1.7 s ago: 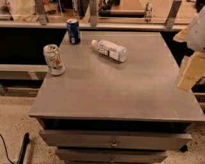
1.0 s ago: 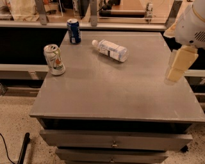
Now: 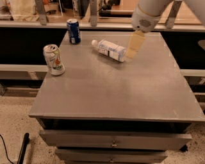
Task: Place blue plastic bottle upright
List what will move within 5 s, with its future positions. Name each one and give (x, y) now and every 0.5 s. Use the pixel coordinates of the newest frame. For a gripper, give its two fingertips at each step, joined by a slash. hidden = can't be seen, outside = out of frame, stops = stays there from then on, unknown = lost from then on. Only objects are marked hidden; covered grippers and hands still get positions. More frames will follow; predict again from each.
clear plastic bottle with white cap: (111, 51) (111, 51) (111, 51) (111, 51) (111, 51) (109, 52) (108, 50) (107, 45) (109, 34) (113, 26) (116, 23)
robot gripper with yellow fingers: (128, 61)/(135, 27) (113, 57)/(122, 28) (103, 56)/(114, 31) (98, 58)/(109, 35) (98, 59)/(108, 39) (99, 59)/(106, 44) (99, 56)/(104, 44) (97, 51)/(103, 38) (98, 39)/(103, 27) (100, 29)/(105, 18) (102, 28)/(107, 17)

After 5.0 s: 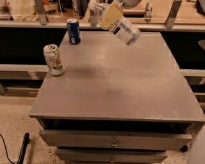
clear plastic bottle with white cap: (116, 23) (111, 27) (105, 30) (101, 30) (96, 29) (92, 30) (87, 39) (81, 53) (77, 65) (78, 69) (79, 73)
robot gripper with yellow fingers: (102, 28)/(107, 17) (97, 29)/(101, 19) (91, 31)/(94, 21) (87, 29)/(92, 18) (84, 27)/(90, 16) (80, 26)/(87, 16) (75, 38)/(83, 27) (68, 55)/(78, 42) (64, 69)/(75, 53) (66, 73)/(76, 56) (67, 82)/(81, 56)

